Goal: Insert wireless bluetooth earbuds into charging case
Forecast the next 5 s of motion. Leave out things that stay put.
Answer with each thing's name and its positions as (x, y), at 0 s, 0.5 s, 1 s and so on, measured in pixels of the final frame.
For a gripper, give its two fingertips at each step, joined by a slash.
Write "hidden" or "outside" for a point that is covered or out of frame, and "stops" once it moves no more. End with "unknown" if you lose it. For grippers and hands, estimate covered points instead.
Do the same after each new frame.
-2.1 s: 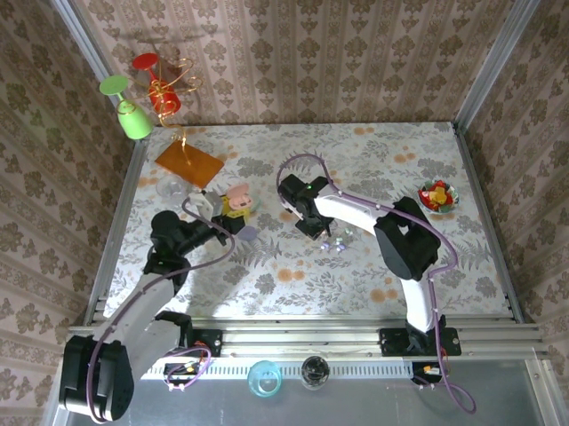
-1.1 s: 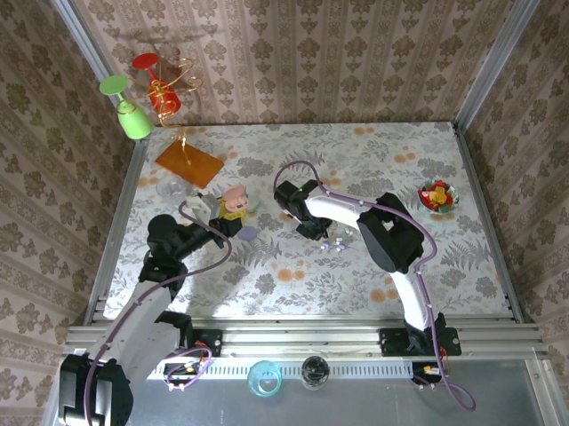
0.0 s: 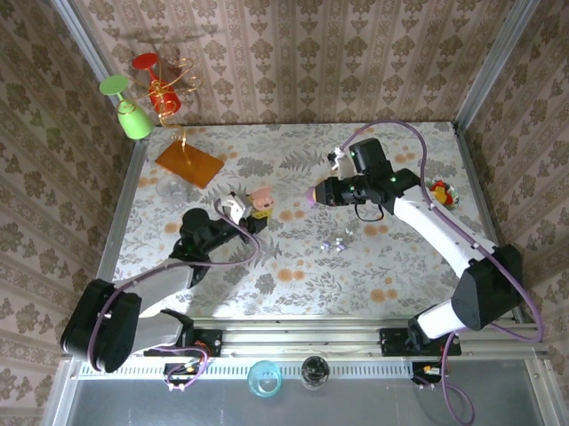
peach pink charging case: (261, 198) (279, 190) (280, 191) (281, 192) (282, 193) (282, 193) (281, 196) (279, 199) (277, 194) (277, 188) (279, 188)
peach pink earbud: (312, 194) (287, 193) (284, 194) (281, 195) (278, 196) (279, 197) (278, 200) (277, 204) hidden hidden hidden
robot's left gripper: (263, 200)/(270, 208) (280, 191)/(286, 200) (286, 193)/(292, 204) (287, 194)/(293, 204) (286, 193)/(292, 203) (286, 194)/(292, 204) (281, 197)/(287, 207) (281, 199)/(287, 210) (277, 191)/(284, 201) (279, 183)/(286, 193) (278, 182)/(288, 198)
robot's right gripper: (314, 194)/(317, 194) (290, 192)/(293, 192) (282, 196)/(284, 196) (281, 194)/(284, 194) (280, 195)/(284, 195) (280, 196)/(287, 196) (286, 193)/(295, 191) (274, 180)/(282, 179) (282, 181)/(294, 182) (279, 181)/(284, 188) (283, 184)/(285, 188)

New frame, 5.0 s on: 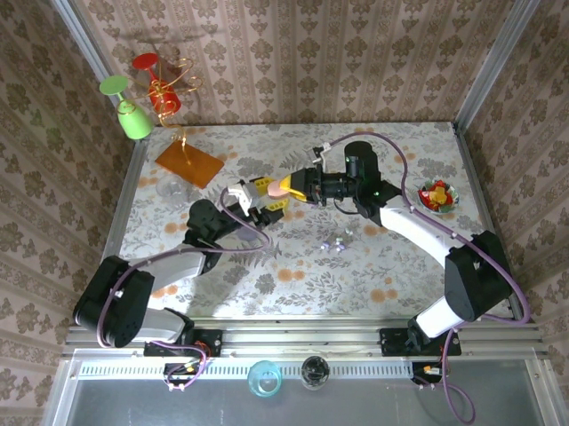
peach pink charging case: (279, 188) (325, 190) (336, 207) (337, 211) (338, 213) hidden hidden hidden hidden (338, 213) hidden
lavender charging case: (247, 233) hidden hidden hidden (247, 233) (247, 233) (247, 233) (247, 233) (254, 230) (283, 213) (297, 216)
robot's left gripper: (278, 182)/(288, 198) (268, 194)/(286, 223) (253, 200)/(276, 223) (225, 206)/(255, 210) (200, 228)/(223, 212) (187, 235)/(206, 215) (183, 238)/(200, 217) (183, 236)/(200, 215) (178, 230)/(197, 212) (199, 209)/(224, 206) (268, 204)/(281, 227)
robot's right gripper: (283, 184)/(285, 188) (328, 186)/(332, 190) (337, 202)/(342, 206) (339, 199)/(353, 207) (296, 212)/(313, 202) (254, 238)/(257, 216) (247, 243)/(247, 222) (249, 241)/(249, 227) (252, 239)/(252, 229) (287, 219)/(288, 208) (305, 223)/(306, 211)

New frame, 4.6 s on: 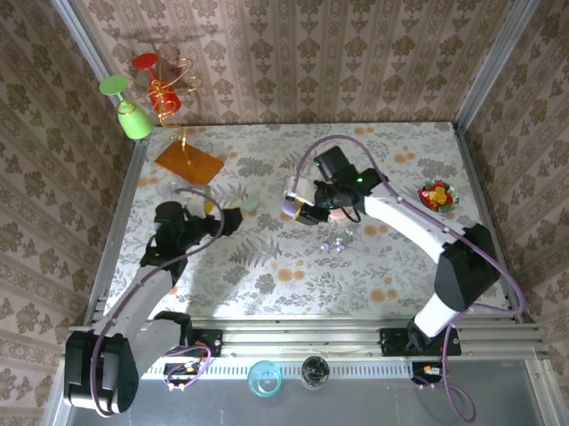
lavender charging case: (292, 209) (299, 217) (300, 224) (300, 226) (301, 226) (301, 225) (301, 225) (301, 224) (301, 223) (299, 218) (297, 209)
robot's left gripper: (214, 202)/(239, 206) (279, 208)/(287, 233) (298, 216)/(300, 238) (301, 221)/(301, 238) (304, 224)/(304, 238) (304, 225)/(304, 238) (304, 226)/(304, 237) (304, 226)/(303, 236) (302, 223)/(302, 234) (301, 223)/(301, 234) (296, 212)/(298, 221)
robot's right gripper: (295, 215)/(297, 204) (305, 226)/(305, 214) (305, 235)/(304, 223) (305, 235)/(304, 223) (305, 235)/(304, 223) (305, 236)/(304, 223) (305, 236)/(304, 223) (306, 240)/(304, 213) (309, 230)/(311, 203) (309, 217)/(315, 191) (316, 200)/(327, 181)

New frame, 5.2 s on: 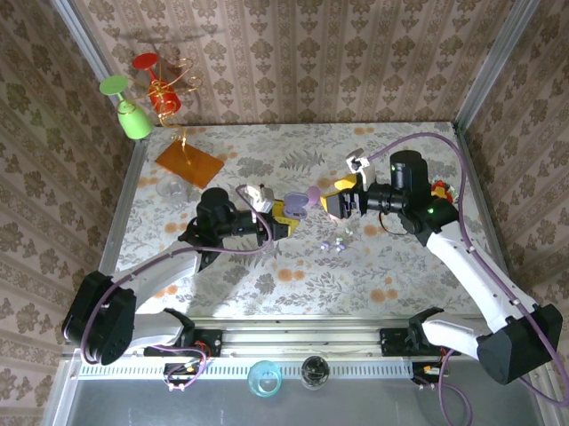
lavender charging case: (296, 205) (293, 205) (289, 206) (285, 206) (281, 206) (277, 207) (271, 208) (266, 211) (266, 212) (269, 215) (277, 221)
lavender earbud: (340, 248) hidden hidden hidden hidden (340, 248) hidden hidden hidden hidden (296, 225)
robot's left gripper: (295, 211)/(298, 221) (291, 211)/(295, 221) (286, 211)/(290, 221) (286, 209)/(291, 218) (285, 210)/(290, 219) (280, 210)/(285, 219) (269, 210)/(275, 218) (267, 215)/(272, 223) (267, 215)/(272, 224) (269, 219)/(275, 228) (278, 223)/(281, 232)
robot's right gripper: (322, 196)/(335, 183) (340, 209)/(356, 210) (337, 248)/(351, 252) (336, 246)/(347, 250) (333, 241)/(342, 244) (331, 234)/(343, 236) (334, 238)/(345, 234) (335, 245)/(343, 241) (337, 243)/(341, 241) (328, 232)/(333, 230) (297, 221)/(300, 220)

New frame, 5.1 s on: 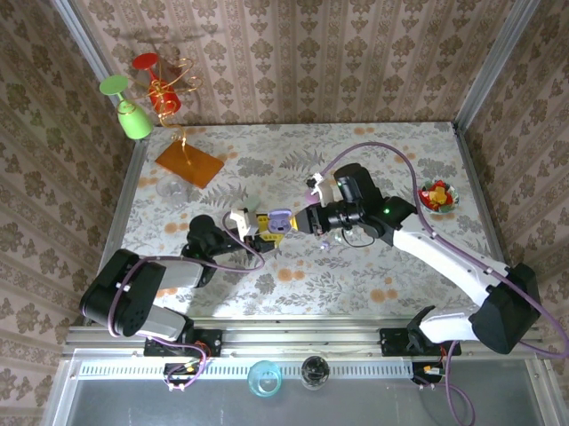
lavender charging case: (279, 221) (280, 222) (281, 223) (279, 220) (276, 217) (276, 218) (275, 219) (265, 217) (251, 211) (246, 209) (245, 209)
lavender earbud: (290, 225) (287, 226) (284, 227) (282, 225) (280, 222) (280, 222) (279, 224) (270, 221) (256, 213) (252, 212) (251, 212)
robot's left gripper: (280, 223)/(283, 233) (283, 225)/(285, 236) (282, 225)/(285, 235) (280, 222)/(283, 232) (276, 219)/(280, 230) (276, 219)/(280, 230) (276, 221)/(279, 232) (267, 220)/(271, 230) (248, 211)/(255, 220) stops
robot's right gripper: (292, 221)/(294, 220) (287, 223)/(289, 222) (286, 224)/(288, 223) (290, 222)/(300, 215) (329, 224)/(341, 228) (319, 242)/(330, 247) (314, 236)/(325, 240) (314, 233)/(326, 234) (315, 239)/(326, 235) (313, 239)/(321, 235) (316, 241)/(322, 237)

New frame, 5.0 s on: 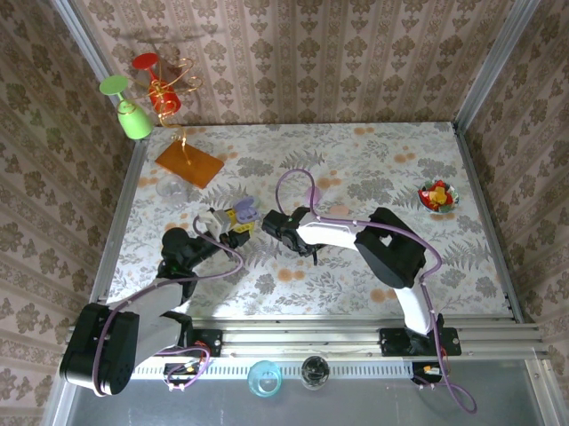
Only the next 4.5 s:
lavender charging case: (245, 209) (245, 210) (258, 214) (269, 216) (275, 214) (282, 213) stops
lavender earbud: (251, 212) (251, 213) (263, 217) (273, 220) hidden hidden hidden hidden hidden hidden
robot's left gripper: (245, 212)/(252, 221) (245, 212)/(252, 221) (251, 215)/(258, 223) (272, 220)/(277, 229) (284, 214)/(289, 224) (285, 214)/(291, 224) (285, 214)/(290, 223) (284, 213)/(289, 223) (282, 215)/(287, 225) (280, 211)/(286, 220)
robot's right gripper: (316, 241)/(322, 237) (318, 242)/(322, 239) (312, 229)/(317, 228) (290, 209)/(294, 209) (282, 212)/(285, 212) (279, 214)/(282, 214) (278, 214)/(284, 214) (284, 206)/(292, 205) (277, 200)/(285, 199) (287, 202)/(299, 204)

